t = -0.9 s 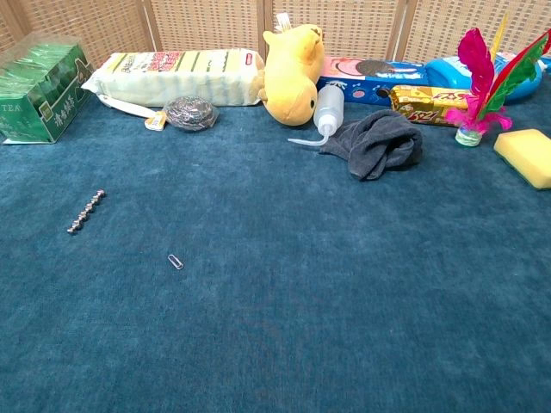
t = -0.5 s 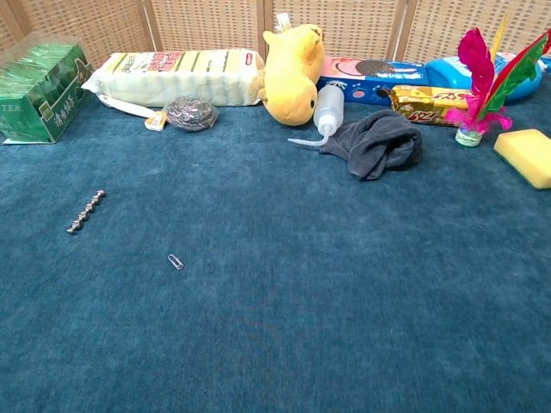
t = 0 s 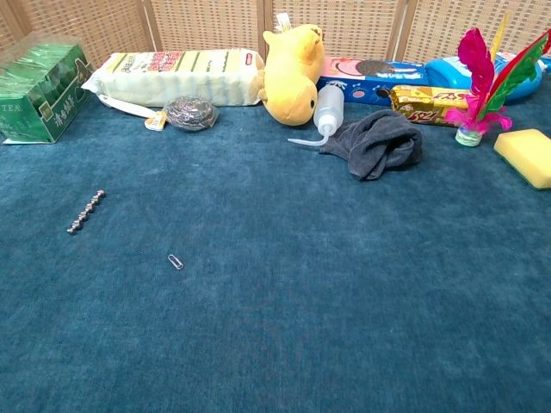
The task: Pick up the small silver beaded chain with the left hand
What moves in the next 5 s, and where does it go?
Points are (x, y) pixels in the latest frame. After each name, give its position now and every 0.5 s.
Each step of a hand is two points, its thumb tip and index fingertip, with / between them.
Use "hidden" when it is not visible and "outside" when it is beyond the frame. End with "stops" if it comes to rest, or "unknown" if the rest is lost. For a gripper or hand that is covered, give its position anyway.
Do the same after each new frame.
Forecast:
silver beaded chain: (86, 212) (86, 212) (86, 212) (86, 212) (86, 212) (90, 210) (102, 206) stops
left robot hand: outside (26, 225)/(98, 147) (30, 229)/(104, 158) (47, 228)/(120, 158) (62, 227)/(134, 158) (83, 225)/(154, 158) (107, 219)/(180, 152) (94, 229)/(151, 183) (84, 241)/(122, 213) (87, 229)/(116, 210) (96, 227)/(119, 212)

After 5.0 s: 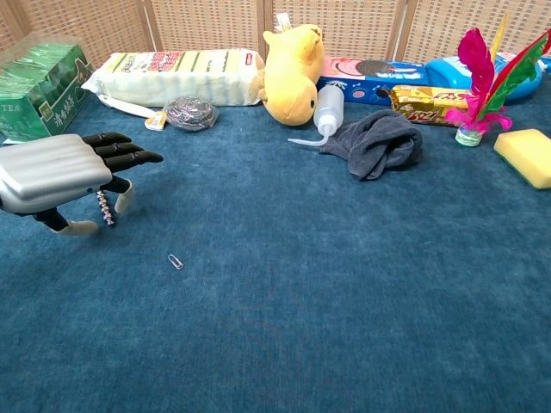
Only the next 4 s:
silver beaded chain: (104, 206) (104, 206) (105, 207) (104, 206) (102, 201) (103, 190) (117, 187) (116, 217) (113, 220)
left robot hand: (96, 227)/(119, 212) (100, 227)/(122, 212) (104, 226)/(123, 213) (105, 225)/(117, 216) (100, 215)/(108, 207) (96, 196)/(101, 188) (100, 188)/(104, 180) (96, 213)/(99, 204) (92, 211)/(96, 202)

